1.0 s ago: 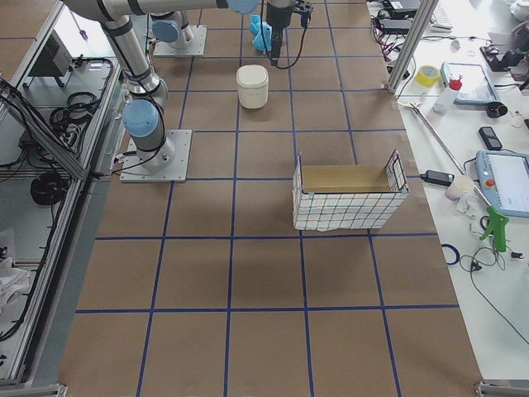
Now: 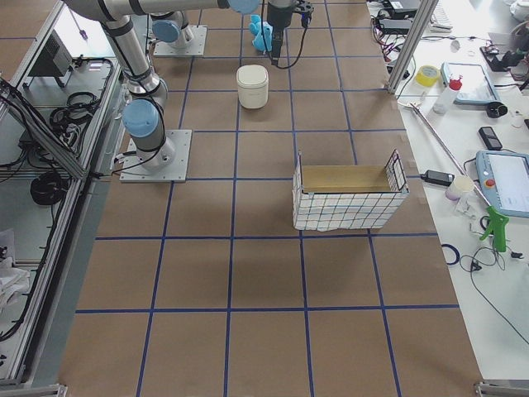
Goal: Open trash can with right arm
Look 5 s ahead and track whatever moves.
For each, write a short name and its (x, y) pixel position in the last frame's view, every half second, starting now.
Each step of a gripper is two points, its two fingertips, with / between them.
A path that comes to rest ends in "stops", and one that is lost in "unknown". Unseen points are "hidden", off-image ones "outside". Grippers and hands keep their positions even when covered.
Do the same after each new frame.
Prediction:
robot gripper: (275, 65)/(275, 63) (275, 67)/(275, 64) (275, 67)/(275, 65) (273, 68)/(273, 65) (268, 71)/(269, 68) (262, 75)/(263, 74) (259, 78)/(260, 76) (256, 80)/(258, 79) (254, 82)/(256, 81) stops

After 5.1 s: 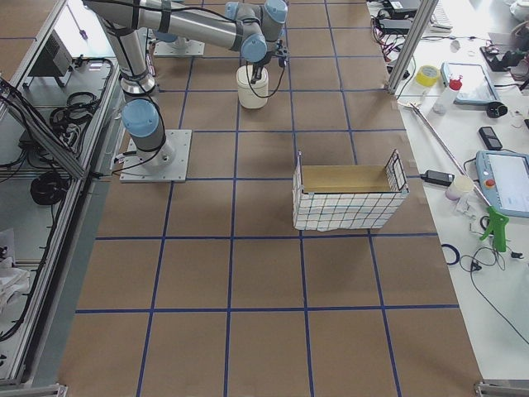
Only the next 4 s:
robot gripper: (252, 84)/(254, 83) (252, 84)/(254, 83) (254, 78)/(256, 77) (257, 73)/(259, 72) (266, 72)/(267, 71) (275, 75)/(275, 73) (279, 76)/(279, 74) (277, 73)/(277, 70) (276, 70)/(276, 67)

